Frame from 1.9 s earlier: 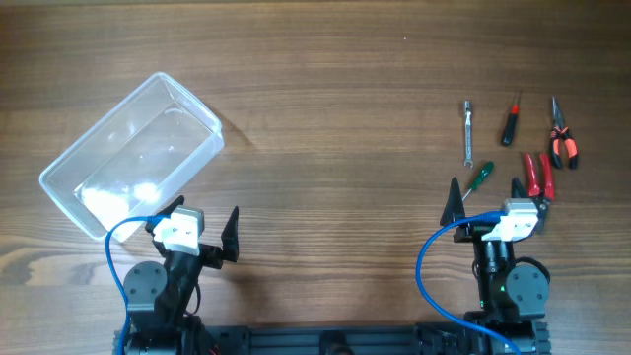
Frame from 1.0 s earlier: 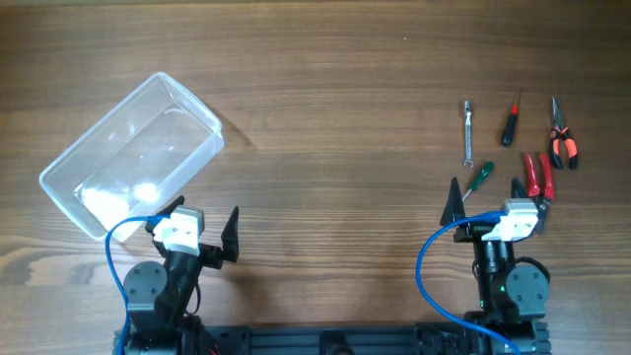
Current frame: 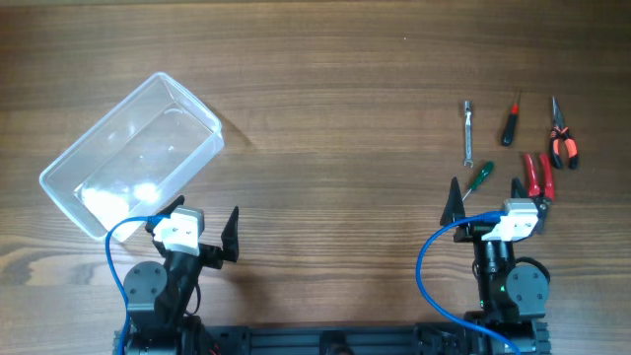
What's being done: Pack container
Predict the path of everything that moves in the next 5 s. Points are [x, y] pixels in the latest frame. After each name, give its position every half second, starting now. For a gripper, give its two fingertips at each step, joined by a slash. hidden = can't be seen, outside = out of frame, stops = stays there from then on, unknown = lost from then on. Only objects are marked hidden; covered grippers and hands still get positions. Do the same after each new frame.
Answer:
robot's left gripper: [185, 198]/[235, 208] [185, 198]/[235, 208] [185, 198]/[235, 208] [185, 198]/[235, 208] [185, 198]/[235, 208] [185, 198]/[235, 208] [185, 198]/[235, 208] [184, 198]/[235, 208] [184, 197]/[235, 208] [176, 181]/[225, 180] [171, 151]/[222, 137]
robot's right gripper: [455, 179]/[511, 179] [455, 179]/[511, 179] [455, 179]/[511, 179] [455, 179]/[511, 179] [455, 179]/[511, 179] [455, 179]/[511, 179] [455, 179]/[511, 179] [455, 179]/[511, 179] [454, 180]/[509, 179] [434, 183]/[477, 178] [422, 183]/[467, 188]

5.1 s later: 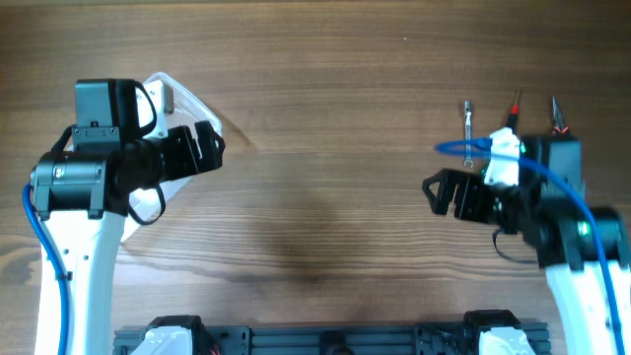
clear plastic container: [132, 156] [132, 156] [132, 156] [135, 155] [151, 138] [175, 112] [245, 100] [288, 133] [304, 147] stops
robot's left gripper: [171, 157]/[222, 143] [74, 216]/[111, 167] [53, 231]/[82, 182] [79, 227]/[100, 197] [95, 208]/[95, 208] [101, 197]/[101, 196] [189, 130]/[190, 130] [229, 144]/[230, 144] [212, 157]/[252, 157] [203, 131]/[250, 132] [131, 109]/[186, 99]
robot's right gripper: [426, 185]/[472, 193] [424, 170]/[473, 178] [430, 162]/[480, 166] [430, 162]/[480, 166] [431, 163]/[480, 167] [434, 161]/[485, 165] [468, 144]/[521, 162] [475, 151]/[528, 171] [475, 152]/[528, 173] [474, 150]/[528, 168] [449, 141]/[496, 151]

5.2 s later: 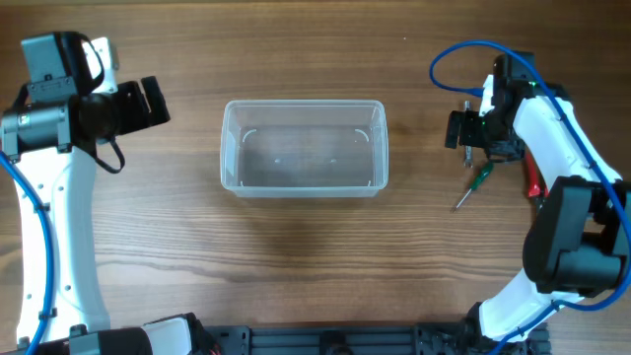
small silver wrench: [468, 133] [468, 133] [468, 133] [468, 133] [468, 133] [471, 129] [446, 117] [396, 113] [304, 144] [320, 160] [322, 156]
robot's left gripper: [108, 115]/[162, 100] [107, 121]/[161, 104] [111, 122]/[163, 102] [115, 127]/[166, 105] stops
robot's right gripper: [451, 141]/[497, 149] [452, 142]/[495, 145] [453, 137]/[486, 139] [465, 138]/[474, 139] [468, 138]/[470, 138] [470, 136]/[471, 136] [472, 125]/[474, 125] [384, 114]/[385, 113] [309, 149]/[310, 148] [321, 166]/[325, 155] [328, 145]/[346, 117]

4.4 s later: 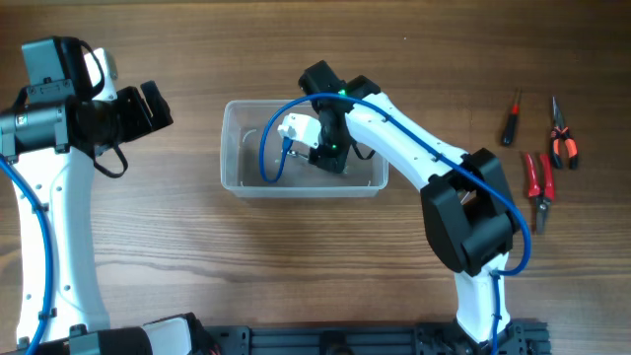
small silver wrench: [319, 161] [322, 157] [324, 152] stops
green screwdriver: [474, 185] [474, 185] [474, 185] [474, 185] [474, 185] [474, 185] [454, 181] [404, 169] [354, 157] [333, 160] [334, 168]
robot's right gripper: [321, 164]/[323, 159] [327, 163]/[335, 147] [502, 69]/[563, 90] [482, 148]/[519, 179] [467, 163]/[503, 190] [480, 169]/[493, 178] [481, 172]/[486, 176] [467, 135]/[474, 138] [327, 124]/[331, 117] [311, 168]/[315, 157] [316, 118]/[345, 89]

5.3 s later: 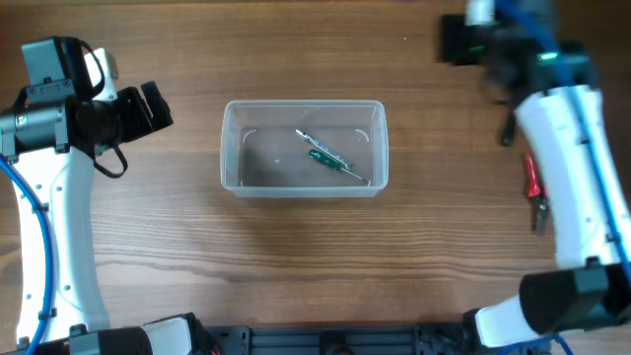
red and black screwdriver: [512, 120] [512, 120] [512, 120] [512, 120] [512, 120] [512, 120] [510, 119] [480, 108] [360, 78] [285, 152] [284, 155]
robot's right gripper: [456, 31]/[503, 32] [501, 95]/[542, 108] [485, 111]/[524, 124] [489, 117]/[524, 132] [491, 122]/[521, 135] [501, 127]/[515, 133] [505, 127]/[512, 130] [480, 123]/[486, 125] [345, 99]/[349, 92] [298, 170]/[299, 164] [298, 178]/[300, 159]

